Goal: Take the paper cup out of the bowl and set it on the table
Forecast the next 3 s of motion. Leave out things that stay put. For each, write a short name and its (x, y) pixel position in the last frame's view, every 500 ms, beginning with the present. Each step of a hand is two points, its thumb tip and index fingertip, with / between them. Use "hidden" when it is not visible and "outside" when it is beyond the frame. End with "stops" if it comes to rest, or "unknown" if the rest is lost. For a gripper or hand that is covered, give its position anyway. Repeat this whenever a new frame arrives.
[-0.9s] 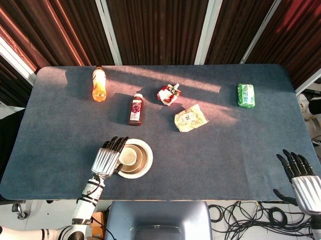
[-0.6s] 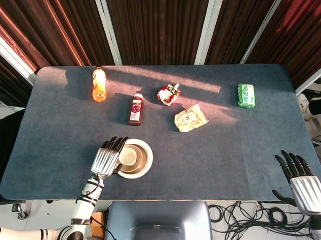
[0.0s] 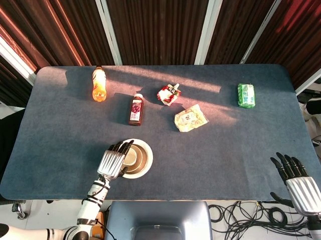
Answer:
white paper cup: (128, 157) (128, 159) (113, 157) (89, 161) (82, 168) stops
left robot hand: (126, 167)/(133, 140) (128, 166)/(132, 142) (114, 164)/(117, 138) (90, 168)/(91, 142) (84, 175)/(84, 150) (76, 179)/(78, 152) (51, 190)/(49, 158)
right robot hand: (271, 193)/(271, 158) (269, 194)/(268, 160) (268, 194)/(267, 160) (268, 194)/(266, 160) (267, 195)/(265, 160) (267, 195)/(265, 160) (268, 191)/(268, 157)

